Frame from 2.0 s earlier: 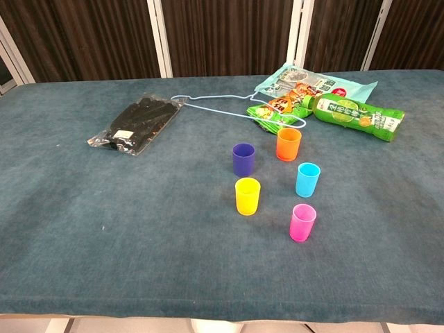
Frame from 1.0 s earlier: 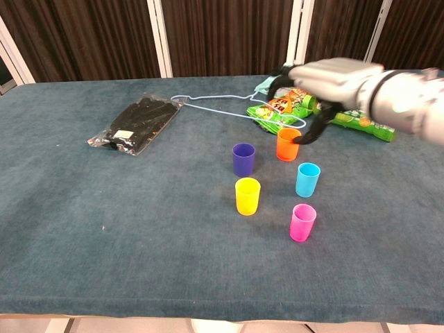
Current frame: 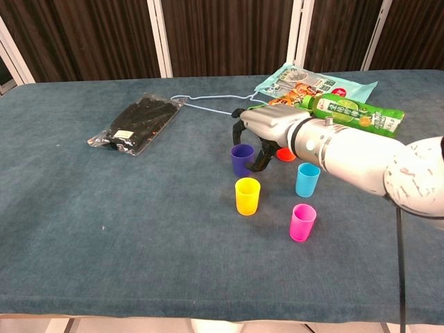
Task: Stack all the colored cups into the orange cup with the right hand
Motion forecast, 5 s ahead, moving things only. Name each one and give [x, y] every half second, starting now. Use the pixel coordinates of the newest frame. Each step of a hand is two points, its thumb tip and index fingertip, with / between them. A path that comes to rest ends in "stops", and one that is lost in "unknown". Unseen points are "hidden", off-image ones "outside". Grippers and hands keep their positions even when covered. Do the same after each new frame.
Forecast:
purple cup: [242, 160] [273, 110] [295, 119] [289, 143] hidden [289, 143] stops
yellow cup: [248, 196] [248, 196] [248, 196] [248, 196] [248, 196] [249, 189] [253, 150] [290, 106] [290, 125] [289, 142] [289, 142]
five-fingered robot hand: [246, 165]/[237, 146] [277, 116]/[268, 93] [298, 124]/[291, 103] [293, 142]/[272, 97] [277, 181]/[242, 137] [261, 193]/[237, 168] [262, 153]/[248, 131] [296, 109]/[289, 90] [296, 126]/[286, 103] [305, 150]/[276, 106] [322, 178]/[295, 152]

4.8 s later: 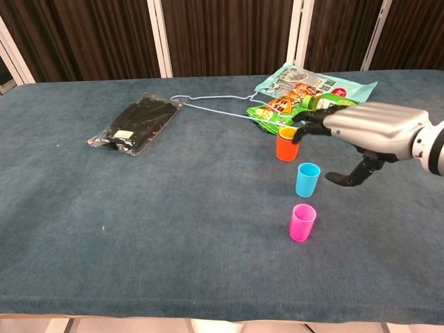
light blue cup: [307, 180] [307, 180] [299, 140] [298, 120] [293, 137] [291, 142] stops
pink cup: [302, 223] [302, 223] [302, 223] [302, 223] [302, 223] [302, 223] [302, 223] [302, 217] [307, 124] [302, 117] [291, 140]
five-fingered robot hand: [326, 176]/[293, 143] [316, 182]/[297, 165] [305, 144]/[294, 125] [303, 124]/[295, 106] [301, 140]/[282, 98] [322, 216]/[273, 160] [321, 230]/[287, 198] [311, 224]/[295, 204] [310, 131]/[304, 111] [303, 123]/[300, 105] [300, 134]/[287, 90]

